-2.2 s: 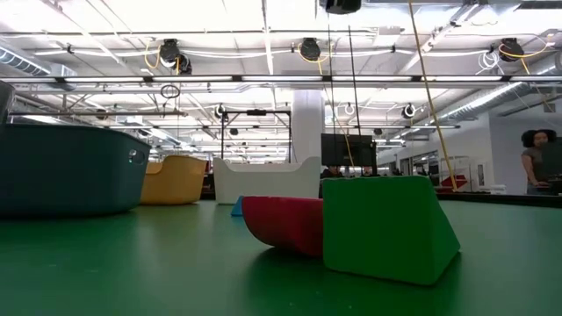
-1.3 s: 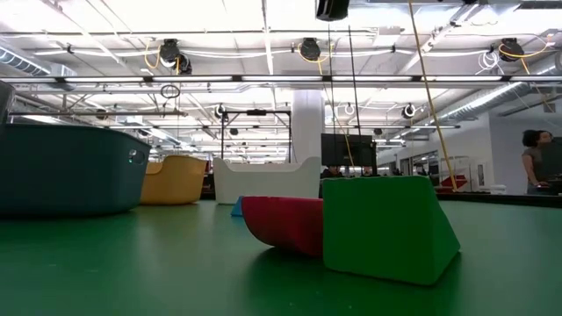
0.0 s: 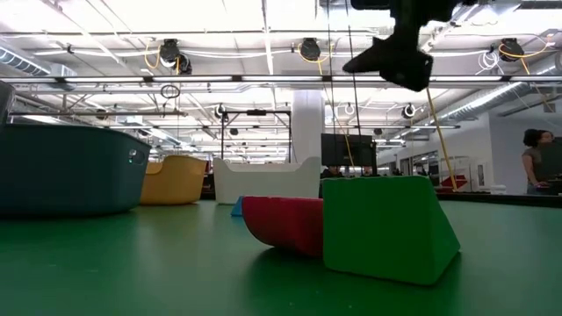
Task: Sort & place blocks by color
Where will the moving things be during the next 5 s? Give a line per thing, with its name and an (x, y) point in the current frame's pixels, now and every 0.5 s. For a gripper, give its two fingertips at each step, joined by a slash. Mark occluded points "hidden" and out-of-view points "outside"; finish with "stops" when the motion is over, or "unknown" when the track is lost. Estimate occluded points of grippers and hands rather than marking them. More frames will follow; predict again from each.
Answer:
robot's right gripper: outside/(348, 67) (362, 106)/(376, 131) (370, 124)/(393, 137) (381, 146)/(403, 148) (388, 176)/(405, 171) (383, 185)/(397, 182) (394, 193)/(402, 190) (391, 205)/(399, 203) (382, 181)/(399, 182) (371, 193)/(390, 193) (378, 199)/(384, 198)

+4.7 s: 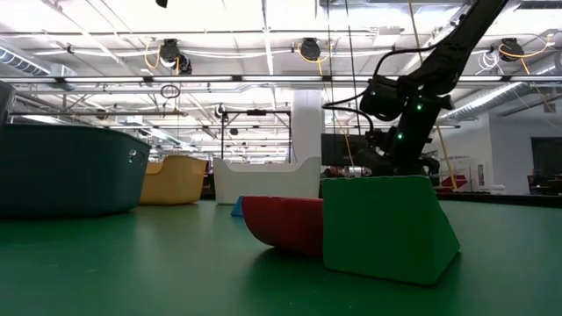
red arch block: hidden hidden (364, 148) (325, 68) (316, 38) (296, 15) (271, 12) (262, 10) (253, 20) (238, 36) (170, 66)
robot's left gripper: outside outside (214, 4)/outside (236, 40)/(241, 38) (258, 11)/(263, 11) outside outside (270, 3)/(274, 4) (267, 2)/(271, 3) (246, 27)/(250, 27) (187, 81)/(192, 76)
robot's right gripper: (375, 200)/(391, 199) (378, 196)/(381, 196) (356, 142)/(358, 143) (323, 51)/(323, 53) (322, 22)/(322, 25) outside/(299, 0) outside outside outside/(272, 19) (290, 55)/(295, 84) (341, 139)/(354, 149)

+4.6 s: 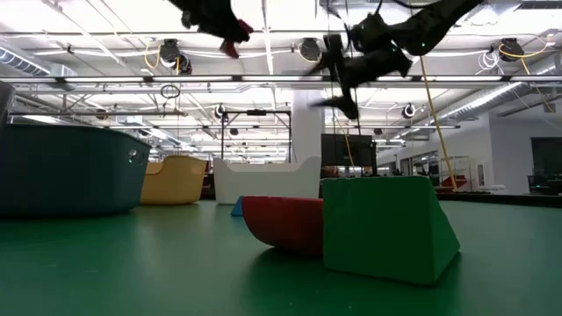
red arch block: (235, 39) (154, 72) (73, 105) hidden hidden hidden hidden hidden hidden hidden hidden
robot's left gripper: (241, 38)/(246, 37) (162, 85)/(168, 77) (65, 121)/(70, 114) (42, 144)/(54, 138) (45, 138)/(67, 125) (118, 120)/(137, 96) (136, 112)/(156, 85) (148, 105)/(167, 75) (148, 104)/(167, 75) (146, 107)/(163, 77) (142, 111)/(159, 84)
robot's right gripper: (299, 76)/(306, 102) (347, 144)/(356, 150) (377, 173)/(372, 170) (386, 188)/(376, 179) (392, 190)/(379, 178) (392, 200)/(378, 189) (391, 204)/(378, 194) (380, 200)/(373, 192) (373, 202)/(375, 201) (380, 204)/(379, 203) (394, 205)/(391, 201)

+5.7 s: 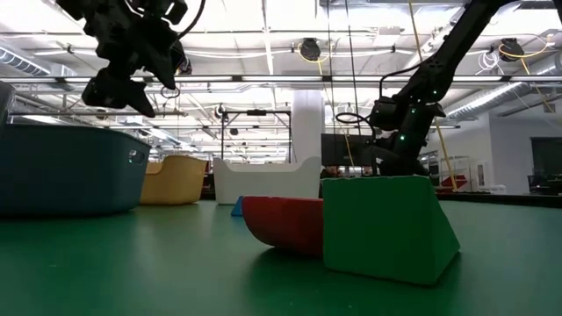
blue rectangular block: hidden (374, 160) (317, 88) (278, 71) (251, 70) (240, 70) (240, 71) (209, 102) (163, 149) hidden hidden
robot's left gripper: (153, 116)/(170, 91) (193, 112)/(207, 89) (240, 69)/(247, 45) (240, 69)/(247, 44) (237, 73)/(246, 47) (235, 73)/(241, 58) (237, 70)/(239, 64) (225, 92)/(228, 87) (155, 146)/(158, 144) (132, 165)/(140, 163) (160, 143)/(168, 136)
robot's right gripper: (386, 202)/(392, 203) (371, 164)/(377, 168) (312, 80)/(316, 85) (274, 68)/(277, 73) (240, 70)/(244, 76) (235, 63)/(239, 69) (237, 62)/(241, 69) (284, 79)/(288, 90) (297, 99)/(305, 114) (281, 98)/(290, 118) (280, 92)/(292, 112)

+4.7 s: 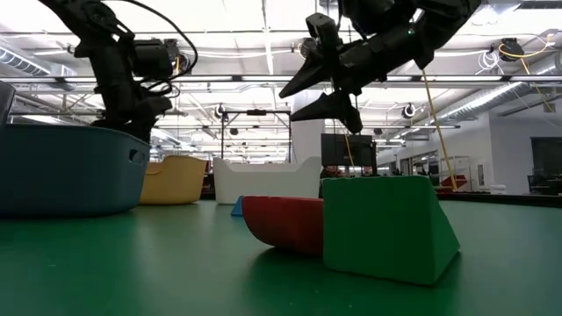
green triangular block: (388, 230) (388, 230) (388, 230) (388, 230) (388, 230) (388, 230) (388, 231) (389, 233) (390, 234) (365, 206) (373, 92)
red half-cylinder block: (294, 226) (294, 226) (294, 226) (294, 226) (294, 226) (294, 226) (293, 227) (291, 227) (288, 227) (282, 228) (284, 222)
robot's left gripper: (138, 162)/(147, 160) (175, 120)/(181, 108) (185, 68)/(187, 50) outside outside outside outside outside outside outside outside
robot's right gripper: (281, 97)/(290, 117) (281, 90)/(293, 111) (287, 92)/(295, 120) (359, 65)/(344, 98) (442, 20)/(383, 90) outside/(345, 52) (508, 71)/(381, 125) (508, 227)/(370, 212) (491, 274)/(358, 248) (458, 266)/(400, 263) (394, 92)/(368, 105)

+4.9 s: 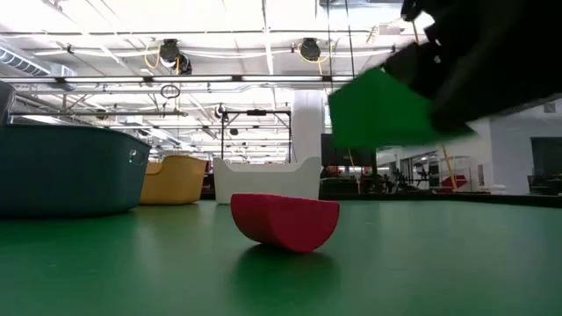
green triangular block: (393, 111) (290, 18) (278, 12) (278, 29) (278, 38) (280, 35) (280, 30) (280, 28) (280, 37) (279, 37) (264, 69)
robot's left gripper: outside outside outside (262, 21)/outside (263, 32)/(268, 13) (264, 27)/(267, 10) (267, 47)/(276, 7) (284, 57)/(295, 16) (288, 47)/(292, 34) (288, 46)/(291, 33) (275, 78)/(280, 66)
robot's right gripper: (442, 122)/(399, 138) (296, 19)/(299, 29) (280, 16)/(284, 21) (280, 34)/(284, 36) (283, 45)/(286, 46) (285, 40)/(288, 42) (286, 35)/(289, 37) (285, 32)/(289, 35) (287, 40)/(290, 41) (291, 47)/(295, 53) (331, 46)/(334, 58)

